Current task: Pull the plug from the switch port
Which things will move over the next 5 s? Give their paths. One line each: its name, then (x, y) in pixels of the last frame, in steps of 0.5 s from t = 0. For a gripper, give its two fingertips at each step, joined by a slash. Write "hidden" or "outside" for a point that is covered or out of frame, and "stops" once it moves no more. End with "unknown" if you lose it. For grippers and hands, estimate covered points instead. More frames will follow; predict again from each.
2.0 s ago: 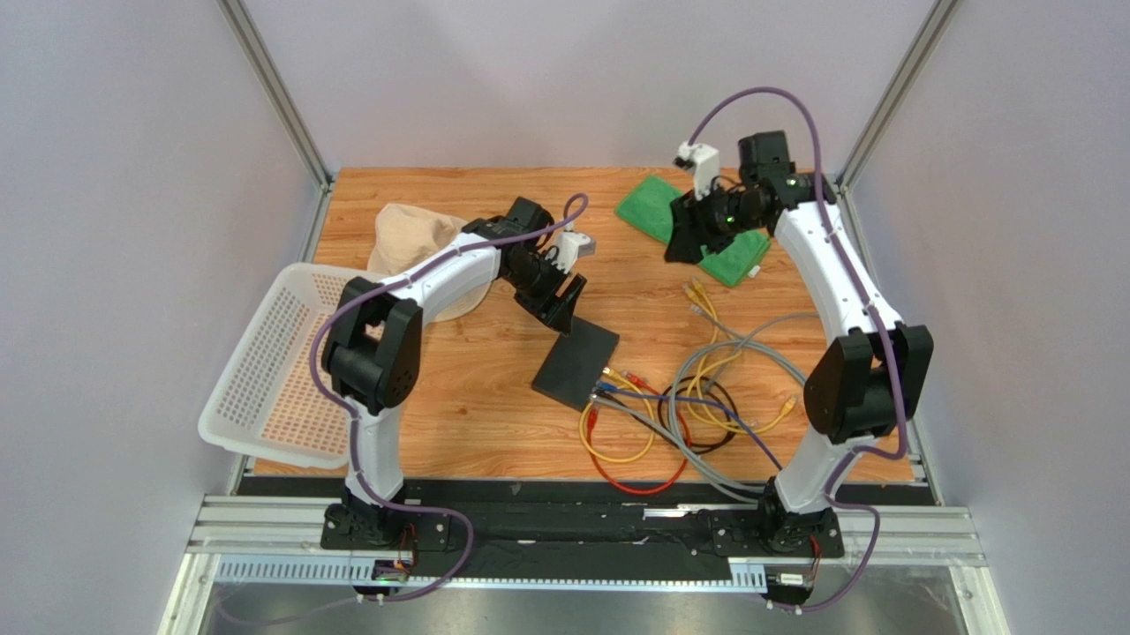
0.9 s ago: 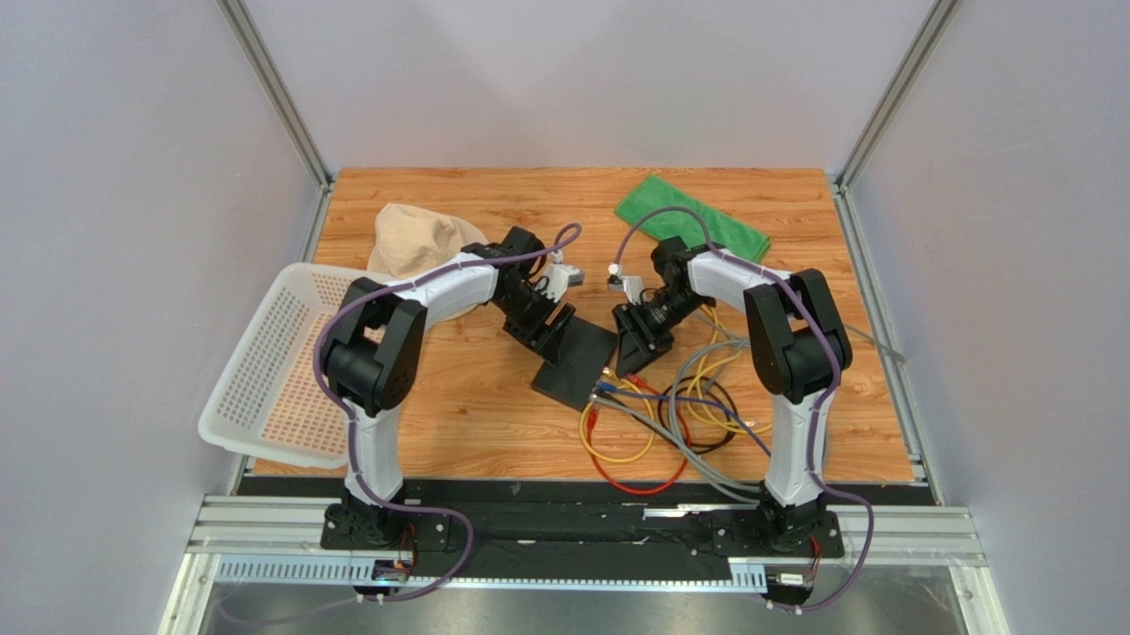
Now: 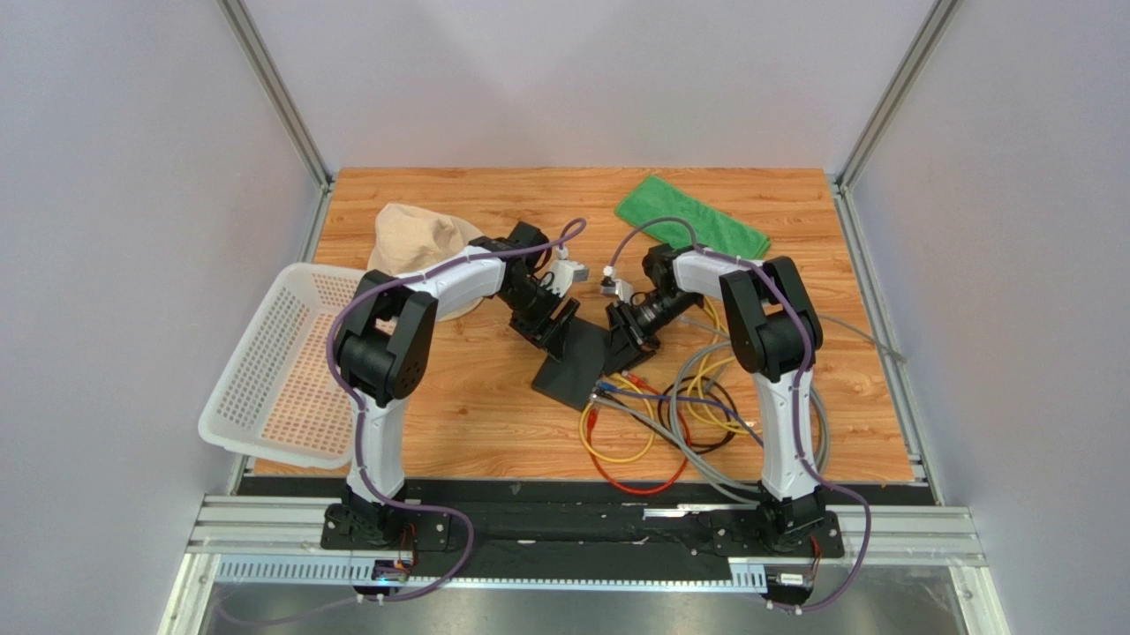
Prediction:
black network switch: (576, 363) (575, 363) (572, 360) (564, 349) stops
yellow ethernet cable: (653, 404) (653, 404) (652, 402) (647, 395) (644, 392) (644, 392) (644, 391) (644, 390) (644, 388) (652, 388) (672, 365)
robot's left gripper: (543, 347)/(562, 359) (543, 347)/(562, 359) (534, 321)/(556, 338) (559, 339)/(559, 339) stops
robot's right gripper: (605, 374)/(612, 375) (607, 374)/(610, 374) (606, 370)/(608, 371) (595, 353)/(597, 354) (594, 354)/(597, 355) (594, 354)/(596, 355) (596, 355)/(598, 355) (595, 354)/(597, 354) (596, 350)/(598, 351) (606, 347)/(607, 347) (664, 299)/(666, 299)

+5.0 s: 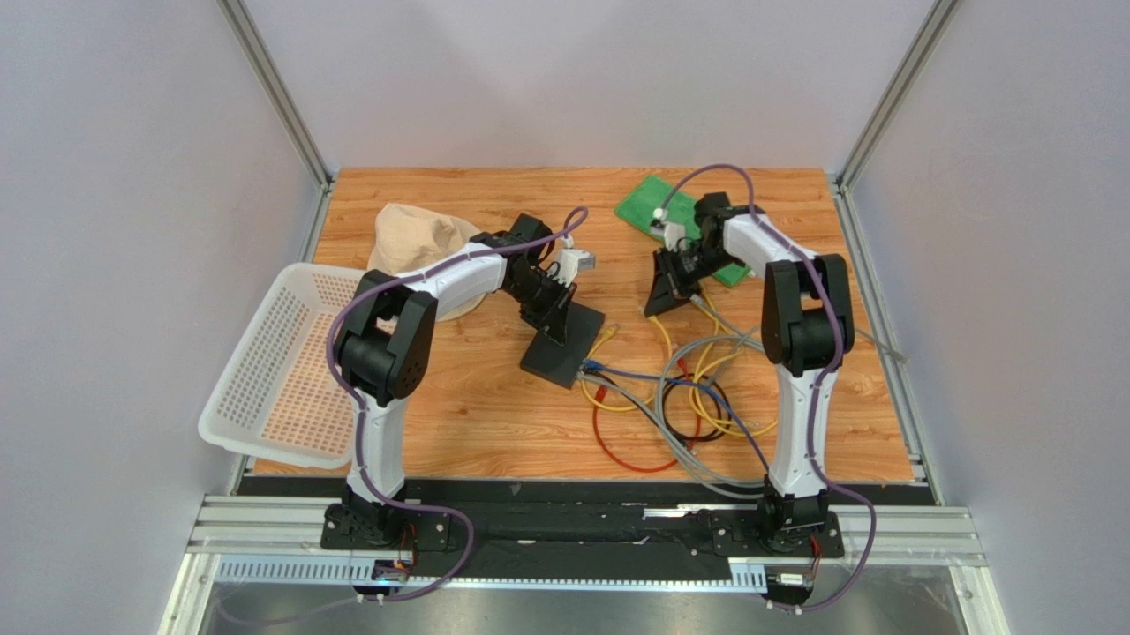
yellow ethernet cable: (671, 367) (698, 331) (703, 321) stops
robot's left gripper: (564, 343)/(564, 343) (564, 343)/(564, 343) (564, 343)/(565, 343) (535, 195)/(572, 211) (427, 100)/(436, 63) (438, 63)/(426, 18) (452, 112)/(451, 82) (478, 274)/(513, 273) (498, 323)/(528, 328) (538, 320)/(543, 321) (540, 327)/(550, 329)
robot's right gripper: (648, 314)/(649, 314) (705, 257)/(708, 255) (721, 216)/(766, 199) (702, 151)/(752, 145) (673, 226)/(719, 220) (658, 236)/(703, 225) (635, 256)/(676, 242) (617, 340)/(634, 332) (603, 359)/(617, 359) (592, 349)/(605, 350) (587, 362)/(597, 363)

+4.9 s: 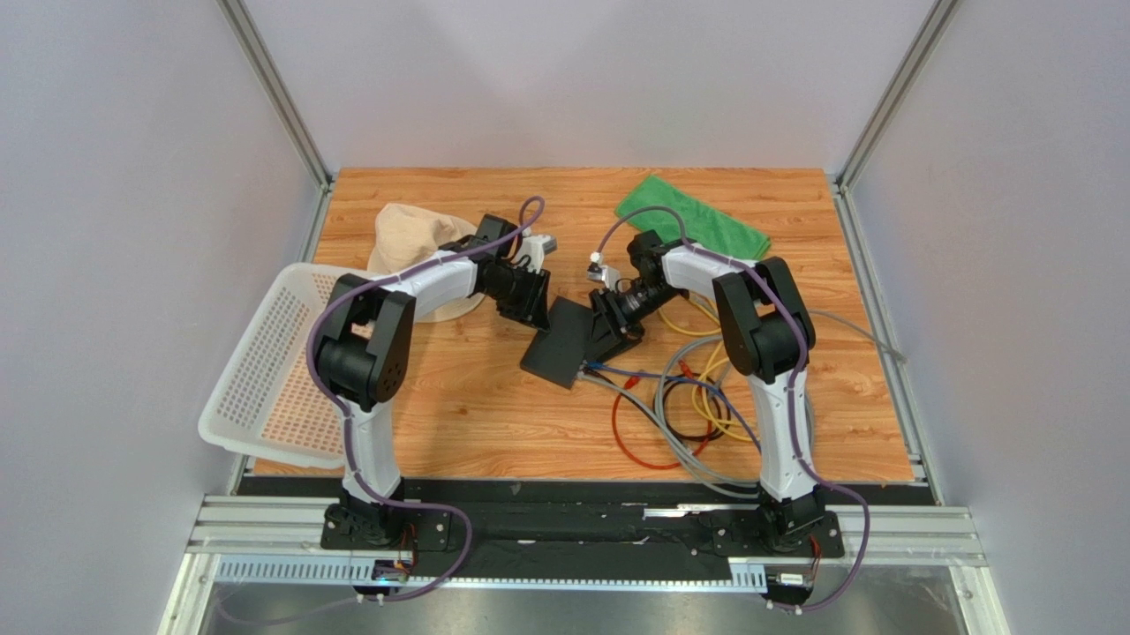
blue ethernet cable: (701, 406) (701, 406) (701, 406) (701, 406) (701, 406) (701, 406) (701, 406) (700, 408) (689, 429) (697, 408) (722, 366)
robot's left gripper: (541, 326)/(549, 328) (543, 303)/(545, 304) (555, 328)/(555, 328) (561, 324)/(561, 324) stops
robot's right gripper: (587, 361)/(598, 362) (587, 362)/(597, 364) (587, 362)/(596, 364) (582, 368)/(589, 368) (584, 366)/(590, 367) (586, 367)/(588, 367) (587, 367)/(589, 367) (588, 367)/(590, 367) (600, 377)/(602, 377) (656, 303)/(658, 302) (765, 254)/(767, 253)

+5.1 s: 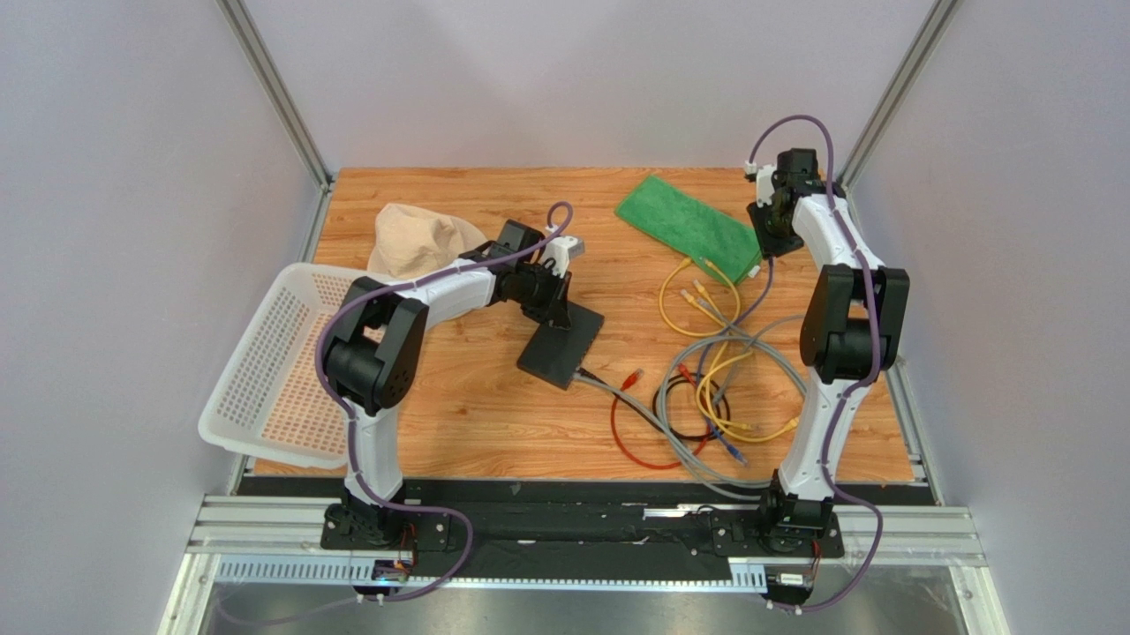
robot's left gripper: (570, 326)/(570, 326) (569, 326)/(569, 326) (545, 307)/(559, 316) (513, 342)/(528, 351) (525, 353)/(525, 353) (539, 350)/(539, 350) stops
robot's right gripper: (768, 257)/(776, 254) (707, 253)/(741, 238) (632, 338)/(632, 338) (604, 318)/(604, 318) (597, 317)/(615, 310) (575, 364)/(589, 356) (572, 367)/(580, 365) stops

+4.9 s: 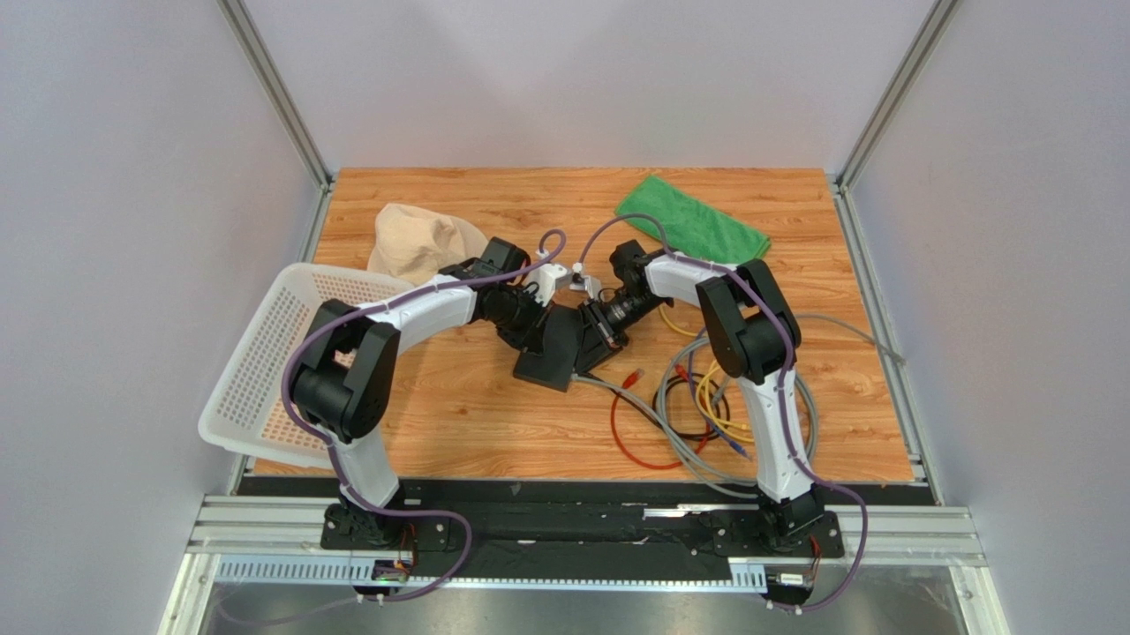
blue ethernet cable: (719, 360) (719, 360) (719, 360) (719, 360) (719, 360) (719, 360) (706, 347) (706, 330) stops
black ethernet cable: (682, 407) (682, 407) (682, 407) (683, 407) (683, 407) (687, 406) (696, 372) (708, 351) stops
red ethernet cable: (660, 423) (660, 423) (660, 423) (660, 423) (660, 423) (660, 423) (644, 404) (637, 381) stops
robot's left gripper: (542, 352)/(542, 352) (543, 353)/(543, 353) (544, 354)/(544, 354) (546, 355)/(546, 355) (546, 355)/(546, 355) (546, 356)/(546, 356) (547, 356)/(547, 356) (549, 357)/(549, 357) (537, 342)/(549, 355) (509, 334)/(531, 351) (497, 342)/(524, 362)
robot's right gripper: (577, 372)/(579, 372) (578, 372)/(579, 372) (580, 372)/(581, 372) (586, 378)/(587, 378) (587, 379)/(588, 379) (595, 373)/(596, 373) (662, 275)/(663, 274) (714, 241)/(727, 237) (695, 236)/(736, 224) (640, 307)/(642, 306) (612, 340)/(612, 340)

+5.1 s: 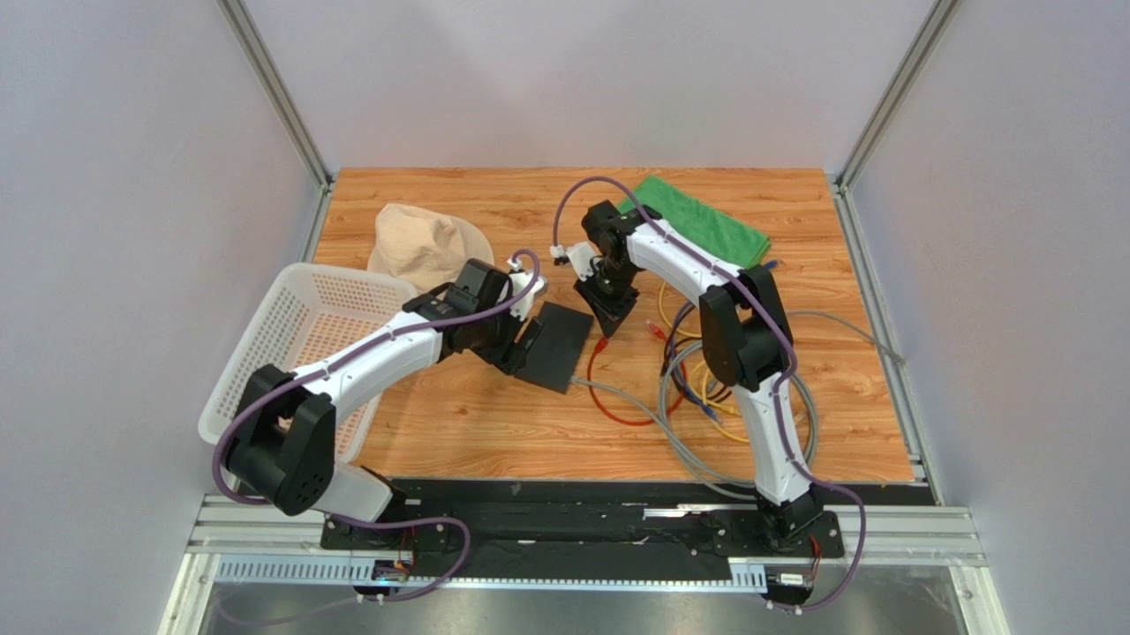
robot's right gripper: (608, 336)/(608, 336) (575, 311)/(575, 311) (588, 301)/(604, 292) (574, 341)/(583, 340) (579, 362)/(588, 365) (573, 357)/(583, 361) (571, 357)/(579, 360) (569, 358)/(574, 360) (570, 362)/(575, 364) stops

